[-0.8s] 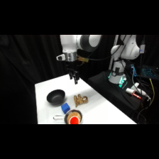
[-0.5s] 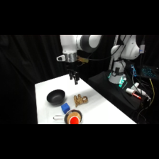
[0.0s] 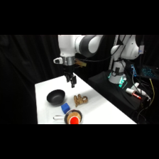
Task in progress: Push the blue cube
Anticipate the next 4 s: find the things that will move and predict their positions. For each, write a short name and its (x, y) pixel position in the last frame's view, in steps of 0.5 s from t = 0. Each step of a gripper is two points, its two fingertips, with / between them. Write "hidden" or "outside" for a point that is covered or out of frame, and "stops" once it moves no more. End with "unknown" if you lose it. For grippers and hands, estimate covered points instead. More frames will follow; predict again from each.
black robot gripper: (68, 82)/(73, 87) (63, 87)/(66, 91) (60, 91)/(61, 92) (62, 97)/(62, 98) (62, 102)/(63, 103) (63, 104)/(64, 105) (64, 105)/(64, 106) (63, 98)/(64, 99) (62, 89)/(63, 90)

